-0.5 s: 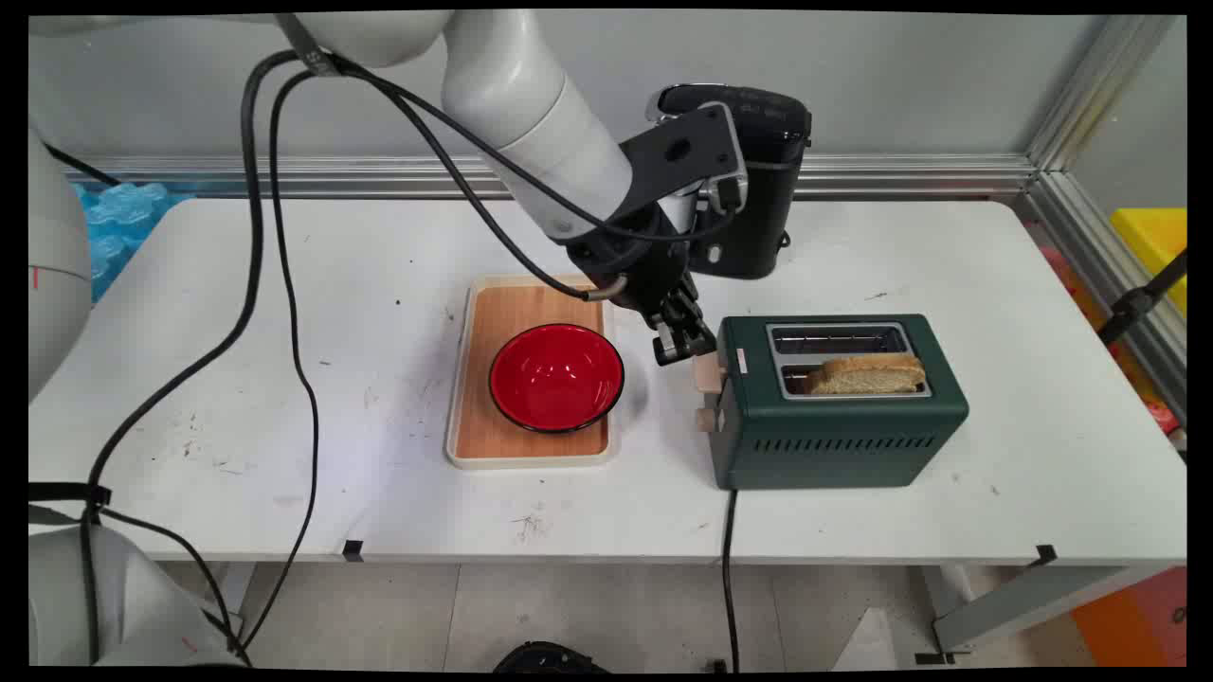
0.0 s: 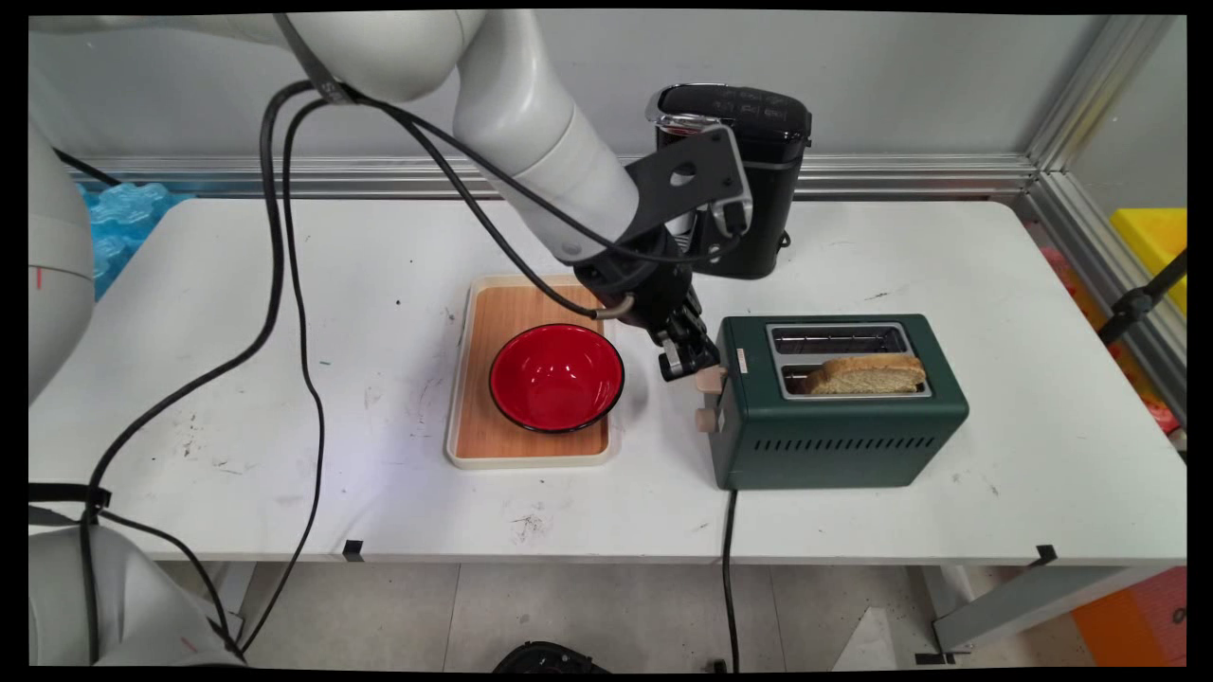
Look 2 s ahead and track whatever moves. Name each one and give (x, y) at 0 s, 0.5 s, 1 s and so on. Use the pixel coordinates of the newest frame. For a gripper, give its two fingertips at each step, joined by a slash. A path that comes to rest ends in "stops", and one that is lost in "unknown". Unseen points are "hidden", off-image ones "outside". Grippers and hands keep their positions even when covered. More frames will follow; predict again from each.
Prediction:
beige toaster lever: (709, 377) (709, 384) (707, 392) (705, 401) (703, 405)
black robot gripper: (713, 369)/(709, 362) (713, 378)/(709, 371) (709, 388)/(705, 380) (706, 397)/(702, 390) (703, 404)/(699, 396)

